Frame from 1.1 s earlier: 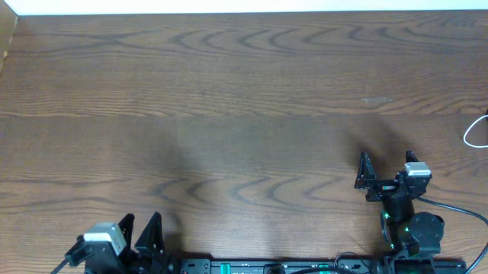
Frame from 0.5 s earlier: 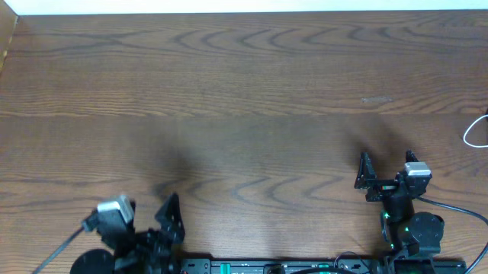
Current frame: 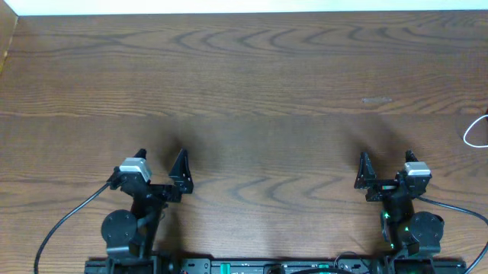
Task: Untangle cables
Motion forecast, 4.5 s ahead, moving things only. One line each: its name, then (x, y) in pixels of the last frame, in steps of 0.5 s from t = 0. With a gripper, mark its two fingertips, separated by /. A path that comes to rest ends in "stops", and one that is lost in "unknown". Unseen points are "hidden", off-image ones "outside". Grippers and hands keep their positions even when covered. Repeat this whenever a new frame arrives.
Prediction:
robot's left gripper: (145, 148)/(183, 149) (125, 151)/(164, 144) (127, 158)/(167, 151) stops

